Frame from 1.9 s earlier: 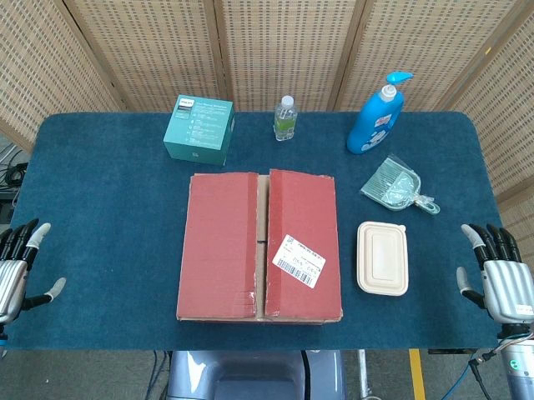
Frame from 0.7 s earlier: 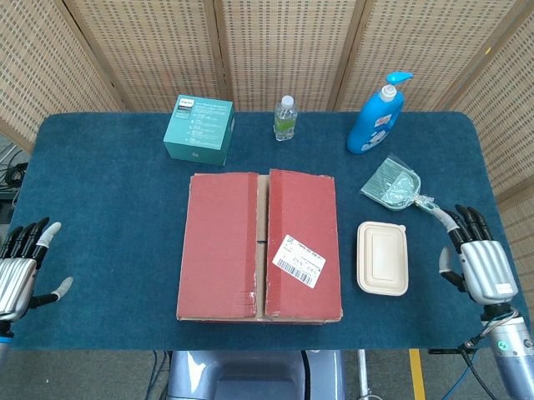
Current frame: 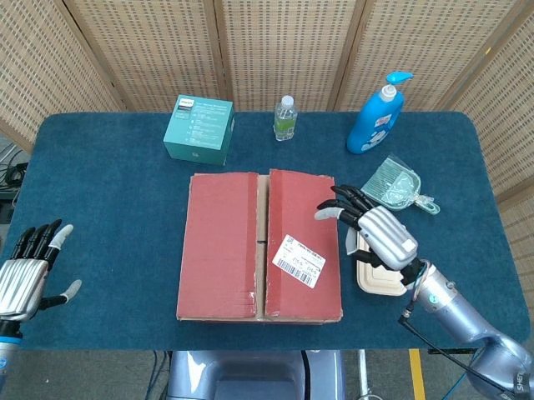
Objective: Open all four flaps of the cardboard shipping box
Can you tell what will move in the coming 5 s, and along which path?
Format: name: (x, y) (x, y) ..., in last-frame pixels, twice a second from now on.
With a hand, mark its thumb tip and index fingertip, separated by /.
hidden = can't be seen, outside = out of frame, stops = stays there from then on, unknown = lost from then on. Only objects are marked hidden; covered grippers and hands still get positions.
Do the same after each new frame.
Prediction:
red cardboard shipping box: (260, 248) (260, 248) (260, 248) (260, 248) (260, 248) (261, 247) (260, 246) (261, 246) (266, 246) (287, 248) (283, 248)
left robot hand: (80, 282)/(72, 226) (78, 283)/(70, 227) (75, 283)/(66, 229) (72, 283)/(63, 229) (72, 282)/(63, 228) (75, 280)/(65, 225) (76, 277)/(66, 222) (77, 277)/(67, 222) (79, 276)/(70, 221) (82, 275)/(74, 219) (93, 273)/(92, 217)
right robot hand: (351, 230)/(316, 217) (310, 235)/(275, 229) (287, 242)/(257, 240) (278, 244)/(253, 242) (281, 239)/(263, 242) (287, 237)/(271, 241) (299, 230)/(284, 232) (321, 217)/(304, 217) (347, 206)/(330, 204) (373, 202)/(356, 199) (390, 205)/(370, 194)

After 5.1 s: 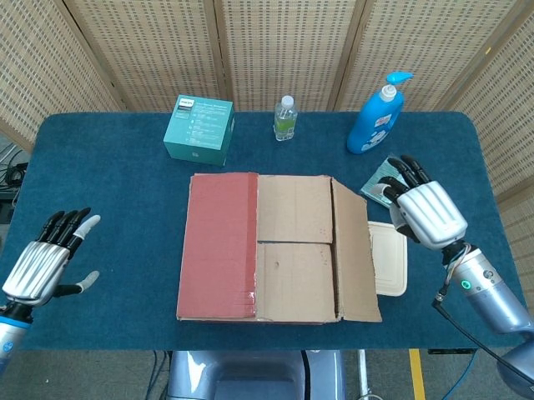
red cardboard shipping box: (278, 248) (278, 248) (278, 248) (278, 248) (278, 248) (278, 248) (278, 248) (277, 246) (277, 245) (274, 244) (259, 244)
left robot hand: (98, 273)/(99, 217) (127, 264)/(144, 211) (159, 252)/(200, 219) (211, 254)/(245, 244) (249, 259)/(273, 257) (252, 258)/(270, 256) (246, 253)/(260, 253) (230, 243)/(247, 240) (203, 231)/(224, 226) (170, 225)/(195, 217) (137, 227)/(164, 217)
right robot hand: (393, 207)/(372, 193) (416, 220)/(399, 182) (429, 234)/(413, 194) (436, 238)/(418, 197) (442, 238)/(428, 197) (447, 238)/(435, 197) (447, 237)/(434, 197) (442, 235)/(429, 195) (437, 232)/(423, 194) (432, 232)/(417, 193) (429, 231)/(414, 193)

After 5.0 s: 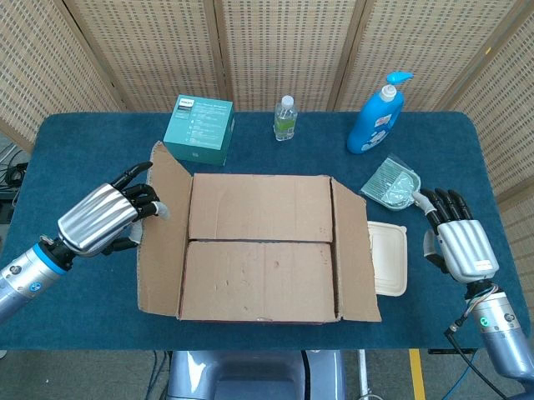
red cardboard shipping box: (259, 244) (249, 249) (256, 249) (256, 249) (256, 249) (256, 249) (256, 249) (256, 247) (257, 243) (257, 233) (257, 224)
left robot hand: (139, 227)/(166, 217) (109, 223)/(133, 216) (159, 246)/(174, 196) (188, 242)/(202, 190) (207, 242)/(222, 190) (217, 242)/(230, 191) (216, 237)/(228, 182) (211, 213)/(221, 152) (210, 173)/(213, 112) (210, 150)/(210, 90) (201, 146)/(199, 88)
right robot hand: (429, 231)/(414, 193) (428, 231)/(412, 193) (431, 233)/(416, 194) (433, 233)/(418, 195) (437, 233)/(423, 195) (441, 233)/(428, 194) (443, 233)/(431, 194) (444, 233)/(432, 193) stops

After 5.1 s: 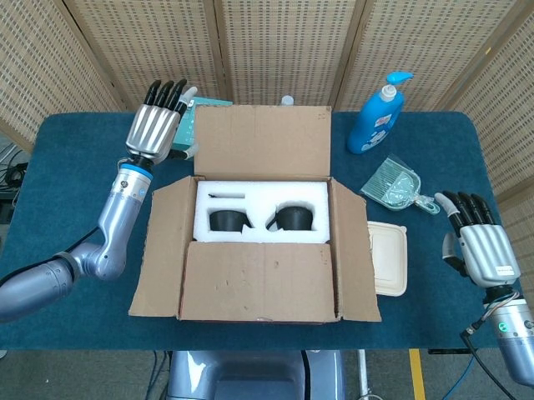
red cardboard shipping box: (257, 223) (257, 238) stops
left robot hand: (199, 146)/(196, 88) (204, 164)/(205, 111) (199, 184)/(209, 159) (211, 220)/(216, 206) (220, 242)/(225, 228) (227, 255)/(231, 239) (232, 257)/(234, 241) (231, 262)/(237, 245) (230, 268)/(239, 252) (222, 288)/(237, 273) (205, 323)/(228, 308)
right robot hand: (448, 233)/(436, 194) (449, 234)/(436, 195) (447, 235)/(435, 196) (449, 238)/(436, 197) (453, 238)/(441, 197) (458, 237)/(446, 197) (461, 237)/(451, 196) (459, 236)/(447, 195) (456, 235)/(446, 194) (453, 234)/(441, 194) (450, 234)/(437, 194)

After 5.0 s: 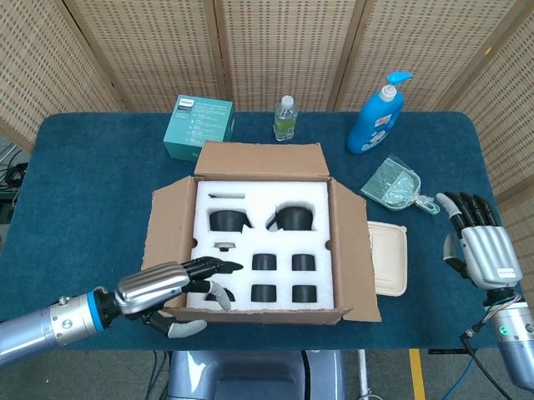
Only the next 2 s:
red cardboard shipping box: (257, 238) (257, 258) (257, 259) (257, 262) (257, 263)
left robot hand: (205, 323)/(228, 308) (194, 361)/(220, 347) (186, 326)/(207, 304) (155, 277)/(166, 244) (108, 259)/(108, 222)
right robot hand: (450, 234)/(437, 194) (451, 236)/(439, 195) (453, 237)/(441, 196) (457, 239)/(446, 198) (461, 242)/(451, 202)

